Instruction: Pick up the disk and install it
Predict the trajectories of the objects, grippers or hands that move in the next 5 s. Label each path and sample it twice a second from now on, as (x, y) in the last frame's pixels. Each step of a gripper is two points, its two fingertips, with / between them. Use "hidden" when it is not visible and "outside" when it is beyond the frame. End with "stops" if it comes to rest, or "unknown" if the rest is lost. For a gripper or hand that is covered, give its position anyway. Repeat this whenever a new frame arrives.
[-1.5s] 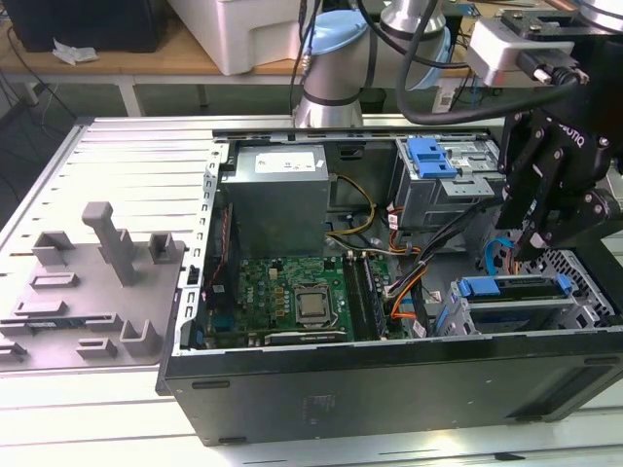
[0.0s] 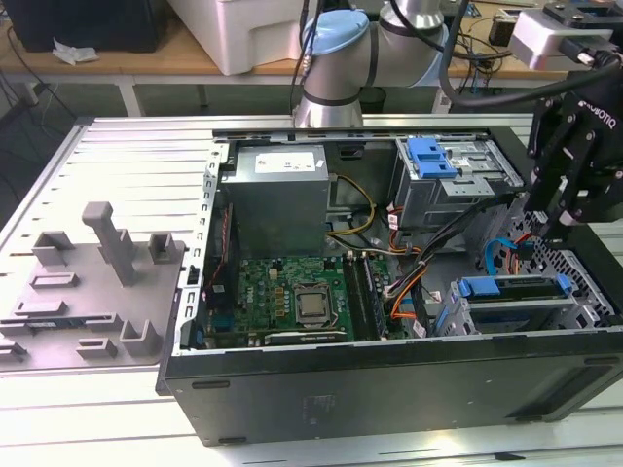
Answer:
gripper: (536, 206)/(553, 230) (536, 206)/(551, 231) (539, 206)/(552, 231) (543, 204)/(555, 229) (547, 203)/(559, 226) (546, 198)/(556, 221) (544, 196)/(554, 218) (546, 197)/(557, 219) (548, 198)/(559, 218) (547, 196)/(558, 215) (546, 195)/(557, 213)

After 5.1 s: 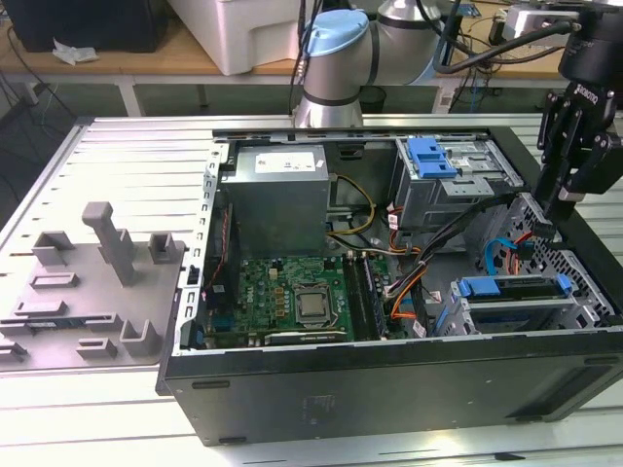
gripper: (545, 195)/(557, 213) (545, 195)/(557, 211) (545, 196)/(557, 212) (542, 194)/(554, 209) (540, 196)/(552, 210) (538, 197)/(550, 211) (539, 200)/(551, 213) stops

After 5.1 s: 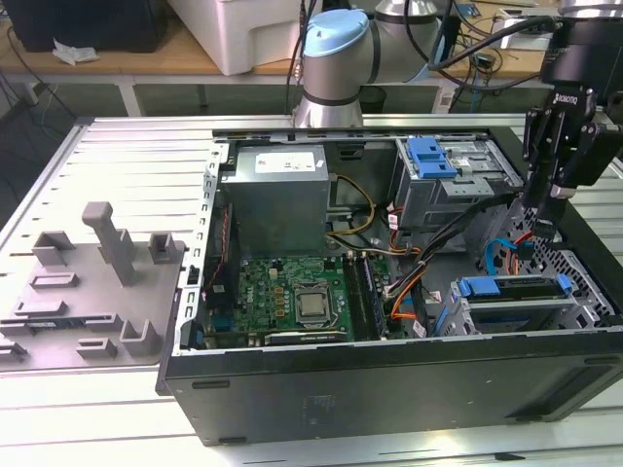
gripper: (536, 203)/(550, 213) (538, 205)/(552, 215) (541, 208)/(556, 217) (539, 212)/(554, 221) (536, 214)/(551, 223) stops

